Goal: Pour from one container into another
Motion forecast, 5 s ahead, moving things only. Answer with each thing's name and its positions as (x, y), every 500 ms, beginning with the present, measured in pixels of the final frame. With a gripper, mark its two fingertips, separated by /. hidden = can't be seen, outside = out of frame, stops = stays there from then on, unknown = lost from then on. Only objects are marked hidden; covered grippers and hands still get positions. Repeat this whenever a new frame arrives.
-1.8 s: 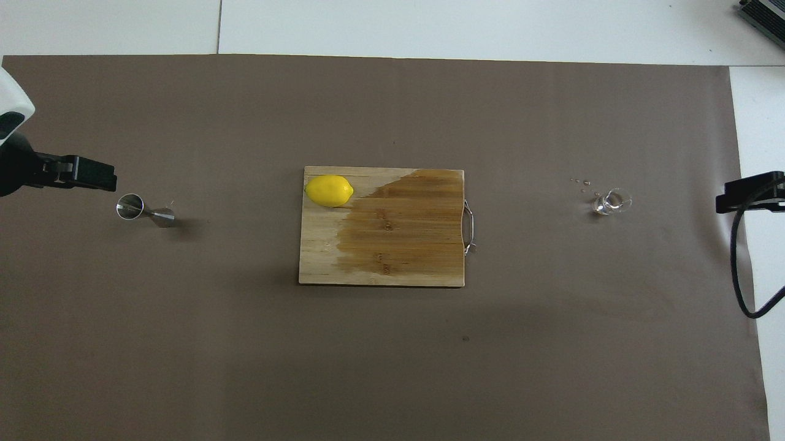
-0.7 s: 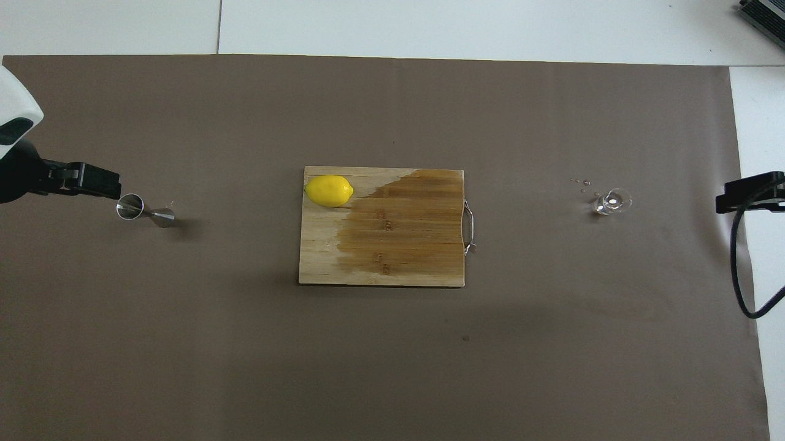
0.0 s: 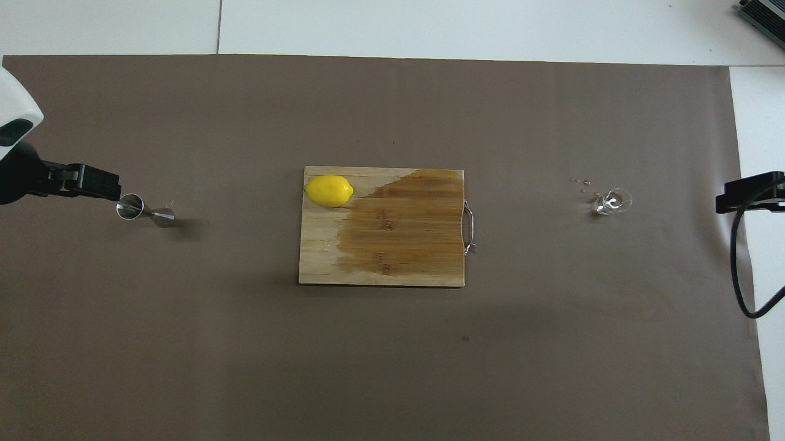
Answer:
robot's left gripper: (112, 191)/(45, 188) (117, 204)/(51, 202) (121, 201)/(68, 216) (128, 204)/(84, 239) (132, 184)/(94, 230) (102, 158)/(76, 212) (86, 147)/(72, 203) (108, 140)/(97, 195) (106, 152)/(97, 205) (114, 162)/(105, 212) (119, 171)/(110, 218)

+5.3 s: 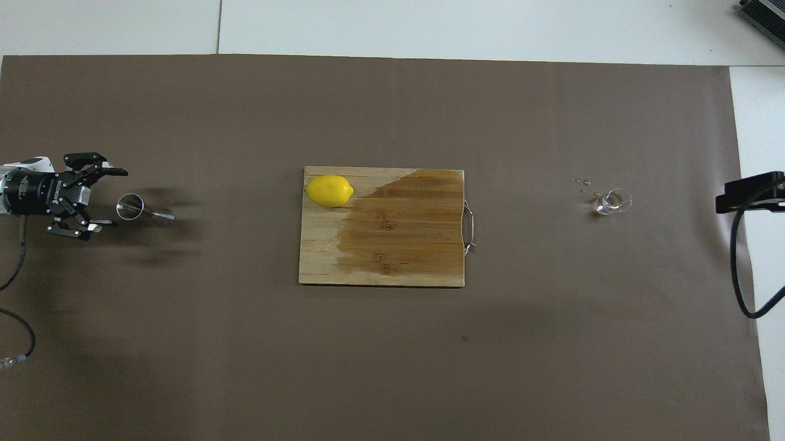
steel jigger: (145, 212) (145, 212) (145, 212) (145, 212) (145, 212) (145, 212) (145, 212) (145, 211) (145, 208) (146, 204) (185, 173)
robot's left gripper: (123, 174)/(113, 221) (128, 178)/(118, 224) (131, 181)/(122, 227) (131, 181)/(122, 226) (130, 181)/(122, 227) (134, 184)/(126, 229) (133, 182)/(126, 228) (134, 183)/(128, 224) (137, 189)/(133, 215) (138, 186)/(135, 210) (178, 154)/(176, 180)

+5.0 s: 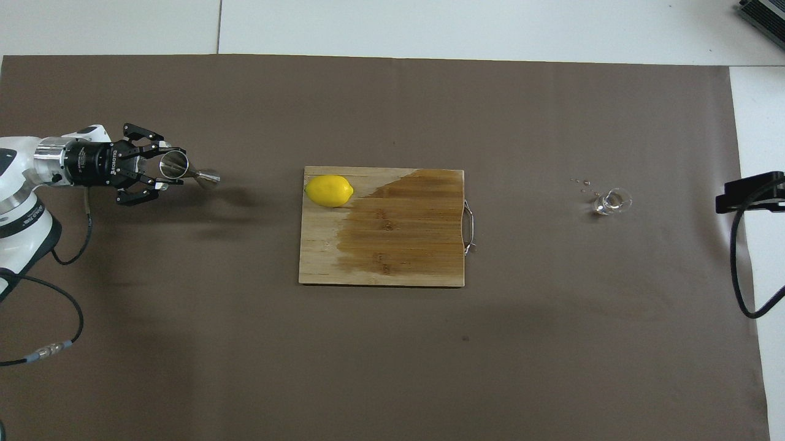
steel jigger: (188, 170) (291, 168) (379, 196) (407, 218) (402, 221) (400, 222) (400, 222) (407, 221) (421, 223) (436, 227) (438, 225)
robot's left gripper: (183, 151)/(181, 178) (285, 148)/(281, 175) (383, 180)/(379, 207) (411, 204)/(408, 230) (406, 206)/(403, 231) (402, 207)/(400, 232) (402, 207)/(400, 232) (410, 205)/(408, 231) (425, 209)/(423, 235) (440, 213)/(438, 238) (442, 212)/(440, 237)

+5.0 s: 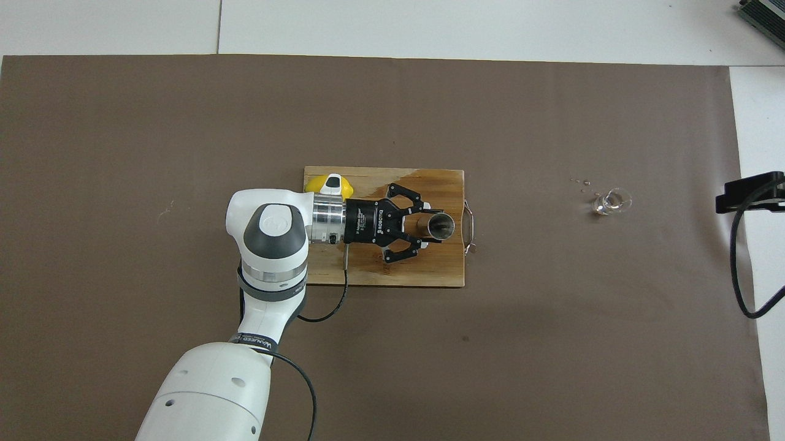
robot's left gripper: (442, 212)/(440, 237) (442, 210)/(440, 235) (437, 200)/(435, 241) (430, 193)/(429, 240) (362, 139)/(353, 190) (257, 135)/(226, 172) (175, 159)/(122, 172) (113, 169)/(49, 168) (126, 172)/(63, 169) (125, 182)/(65, 180) (113, 196)/(52, 193)
robot's right gripper: outside/(723, 205) outside/(723, 205) outside/(723, 205) outside/(723, 205) outside/(723, 205) outside/(723, 205) outside/(723, 205) (768, 198)/(705, 215) (709, 181)/(682, 222) (645, 176)/(634, 215) (619, 180)/(613, 218)

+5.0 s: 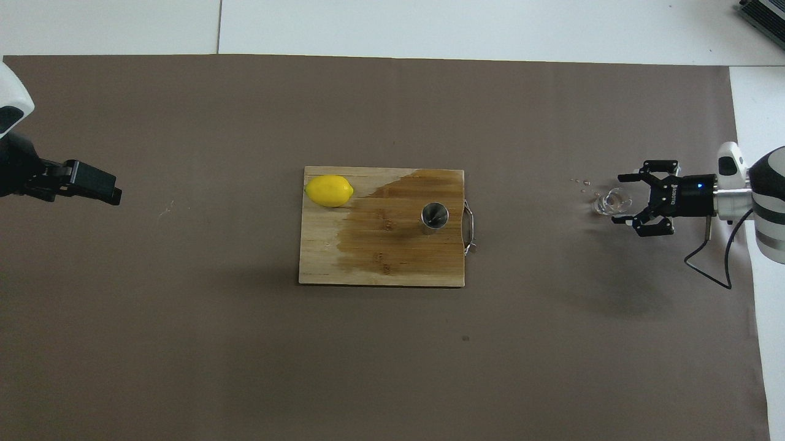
small clear glass: (612, 202) (612, 202) (612, 202) (610, 202) (604, 181) (577, 161) (538, 163) (506, 171) (482, 185) (473, 203) (472, 212)
robot's left gripper: (113, 196)/(51, 193) (104, 190)/(40, 191) (104, 189)/(39, 193) (106, 243)/(42, 247) stops
robot's right gripper: (618, 180)/(612, 218) (612, 185)/(607, 223) (611, 186)/(606, 223) (604, 194)/(601, 213) (597, 175)/(595, 196) (568, 150)/(564, 174) (528, 152)/(525, 177) (497, 164)/(494, 188) (480, 173)/(476, 197) (470, 199)/(465, 223) (471, 208)/(465, 233)

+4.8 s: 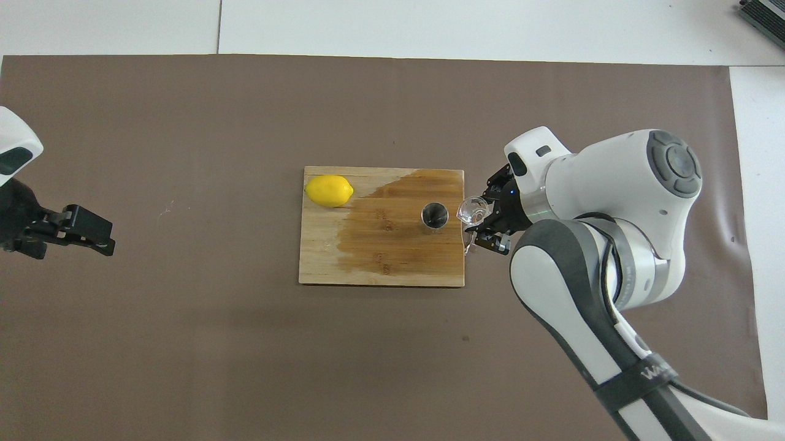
small clear glass: (473, 212) (469, 212) (462, 213) (456, 211) (454, 205) (453, 205) (447, 208) (444, 212) stops
robot's right gripper: (475, 205)/(470, 229) (471, 210)/(464, 234) (468, 208)/(459, 231) (466, 205)/(457, 228) (464, 197)/(455, 221) (466, 196)/(457, 220) (459, 197)/(450, 221) (462, 202)/(453, 226) stops

